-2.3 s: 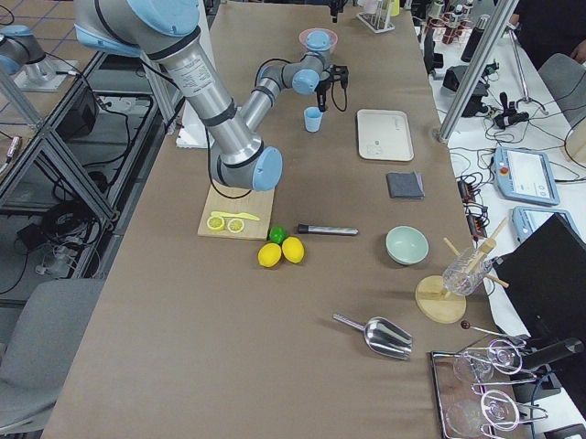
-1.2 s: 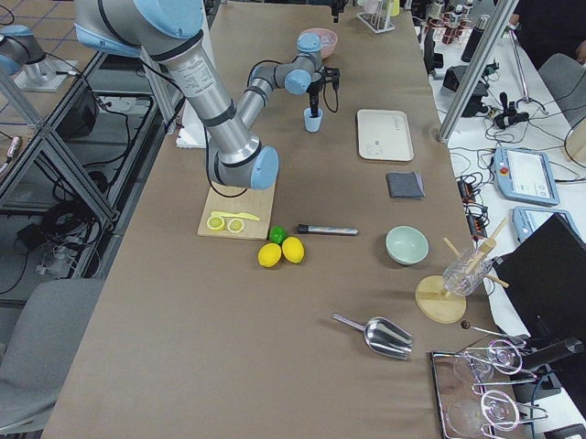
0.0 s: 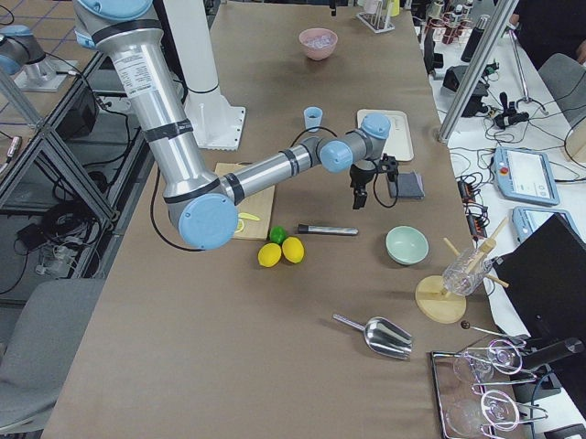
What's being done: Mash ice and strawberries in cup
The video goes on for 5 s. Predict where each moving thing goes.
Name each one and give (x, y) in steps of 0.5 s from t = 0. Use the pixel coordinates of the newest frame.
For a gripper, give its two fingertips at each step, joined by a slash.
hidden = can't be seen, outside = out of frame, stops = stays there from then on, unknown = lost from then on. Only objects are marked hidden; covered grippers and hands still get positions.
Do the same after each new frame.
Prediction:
steel muddler with black tip: (328, 230) (328, 230) (328, 230) (328, 221) (329, 187) (330, 153) (327, 122) (322, 92) (320, 84) (320, 85) (322, 92)
robot's right gripper: (352, 190)/(355, 210) (350, 213)/(352, 235) (345, 220)/(347, 241) (341, 227)/(343, 241) (348, 214)/(349, 221) (348, 154)/(350, 161) (336, 99)/(338, 105) (331, 80)/(333, 86) (326, 73)/(328, 79) (326, 75)/(328, 81) (327, 80)/(329, 85)

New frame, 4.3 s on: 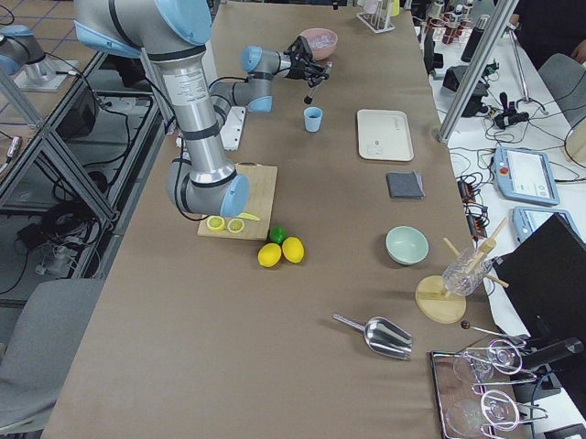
steel muddler with black tip: (319, 82) (321, 89) (323, 96) (324, 92) (325, 85) (325, 86) (324, 92) (324, 98) (329, 96) (332, 105) (330, 158)
robot's right gripper: (326, 72)/(328, 78) (326, 78)/(329, 83) (328, 83)/(330, 88) (330, 88)/(332, 92) (330, 72)/(333, 77) (331, 79)/(334, 83) (329, 87)/(332, 91) (329, 85)/(332, 89) (334, 68)/(337, 73) (347, 90)/(349, 96) (349, 146)/(350, 153)

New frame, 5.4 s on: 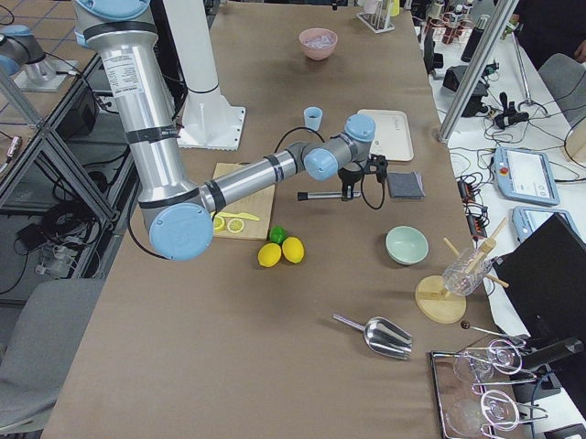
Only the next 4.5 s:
steel muddler with black tip: (329, 196) (327, 222) (326, 233) stops
robot's left gripper: (335, 4)/(332, 13) (336, 4)/(333, 13) (337, 3)/(334, 12) (338, 2)/(335, 12) outside/(337, 2) outside stops
robot's right gripper: (345, 190)/(345, 197) (342, 227)/(342, 233) (339, 234)/(340, 243) (349, 224)/(350, 246) (353, 223)/(355, 248) (334, 248)/(337, 277) (320, 259)/(322, 290) stops

